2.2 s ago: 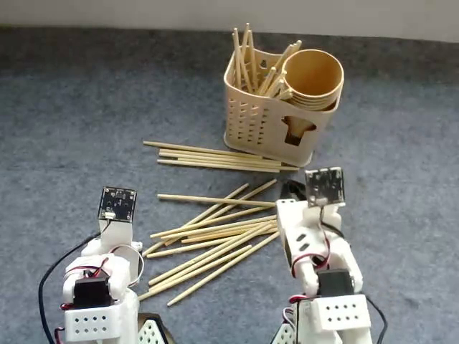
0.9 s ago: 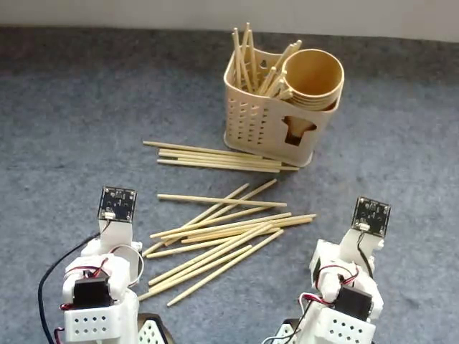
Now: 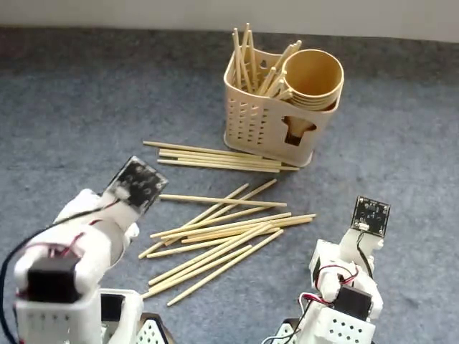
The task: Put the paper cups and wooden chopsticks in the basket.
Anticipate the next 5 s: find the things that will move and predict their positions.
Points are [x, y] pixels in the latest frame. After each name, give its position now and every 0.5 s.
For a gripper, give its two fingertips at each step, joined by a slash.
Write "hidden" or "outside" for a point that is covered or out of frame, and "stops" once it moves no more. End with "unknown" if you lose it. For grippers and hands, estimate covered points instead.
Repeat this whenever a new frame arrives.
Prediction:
wooden chopstick: [210, 252] [210, 252] [210, 252] [210, 252] [210, 252] [210, 252] [210, 254] [210, 254] [206, 240] [208, 197] [227, 136]
left gripper: [109, 228]/[122, 236] [177, 226]/[189, 238] [201, 230]/[213, 241] [206, 224]/[217, 236] [208, 216]/[219, 228] [220, 229]/[230, 241] [227, 239]/[235, 248] [230, 241]/[234, 246] [229, 224]/[233, 228] [230, 177]/[235, 181] [239, 115]/[246, 118]

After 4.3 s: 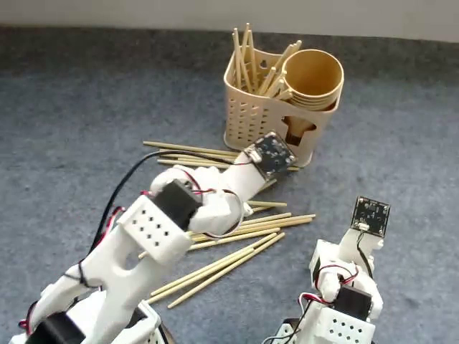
wooden chopstick: [201, 221] [220, 161] [239, 100] [246, 84] [251, 80] [256, 75] [261, 80] [263, 85] stops
left gripper: [227, 202]/[231, 206] [235, 140]/[242, 144] [244, 77]/[253, 81] [247, 59]/[260, 64] [247, 52]/[265, 58] [248, 44]/[271, 53] [228, 77]/[254, 87] [213, 126]/[239, 138] [212, 185]/[233, 200] [207, 210]/[226, 226] [203, 235]/[218, 251]

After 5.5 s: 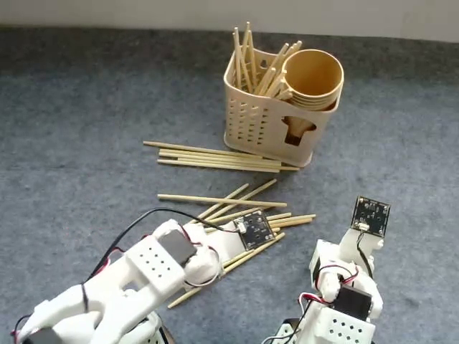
wooden chopstick: [214, 264] [214, 264] [216, 261] [223, 250] [227, 235] [237, 209] [249, 155] [238, 65] [238, 22] [244, 22] [249, 30]
wooden chopstick: [197, 277] [197, 277] [199, 274] [204, 263] [208, 249] [216, 225] [229, 175] [231, 84] [235, 39] [241, 38] [246, 47]
left gripper: [199, 260]/[211, 277] [199, 267]/[208, 280] [203, 265]/[207, 272] [206, 256]/[210, 263] [215, 238]/[220, 245] [229, 210]/[234, 217] [241, 156]/[250, 164] [231, 64]/[244, 68] [234, 17]/[247, 20] [240, 15]/[252, 18] [241, 27]/[257, 31]

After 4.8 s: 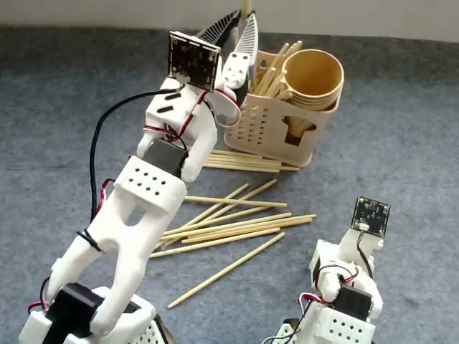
wooden chopstick: [245, 17] [254, 49] [256, 72] [257, 81] stops
wooden chopstick: [242, 33] [251, 67] [260, 83] [263, 90] stops
wooden chopstick: [227, 270] [227, 270] [227, 270] [227, 270] [227, 270] [227, 270] [227, 270] [227, 270] [223, 260] [223, 240] [223, 217]
left gripper: [241, 11]/[253, 13] [242, 50]/[262, 58] [233, 78]/[257, 87] [226, 116]/[250, 127] [216, 156]/[239, 169] [216, 213]/[233, 230] [224, 246]/[236, 263] [227, 254]/[237, 270] [231, 252]/[236, 259] [233, 231]/[237, 236] [234, 206]/[239, 212]

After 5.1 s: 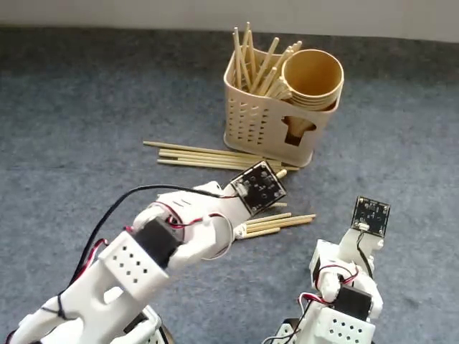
wooden chopstick: [223, 213] [234, 160] [255, 94] [266, 44] [264, 36] [263, 56] [264, 80] [264, 85] stops
left gripper: [234, 201]/[239, 207] [240, 145]/[248, 151] [254, 80]/[265, 84] [264, 28]/[274, 32] [262, 21]/[271, 24] [252, 39]/[266, 45] [240, 61]/[261, 70] [231, 123]/[250, 135] [222, 194]/[238, 210] [222, 198]/[237, 215] [224, 199]/[239, 216]

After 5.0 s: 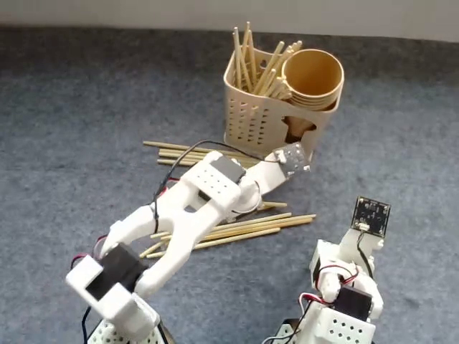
wooden chopstick: [194, 221] [194, 221] [195, 220] [197, 215] [197, 211] [199, 213] [205, 199] [211, 185] [226, 144] [247, 86] [258, 63]
wooden chopstick: [221, 212] [221, 212] [221, 211] [221, 205] [219, 200] [221, 202] [227, 186] [233, 170] [246, 127] [264, 65] [273, 41]
wooden chopstick: [222, 201] [222, 200] [222, 197] [221, 189] [219, 182] stops
left gripper: [224, 199]/[239, 216] [227, 203]/[241, 221] [230, 202]/[243, 221] [231, 192]/[241, 207] [227, 189]/[233, 199] [228, 192]/[233, 199] [235, 176]/[240, 183] [241, 159]/[247, 166] [252, 114]/[260, 121] [266, 51]/[278, 59] [274, 27]/[287, 35]

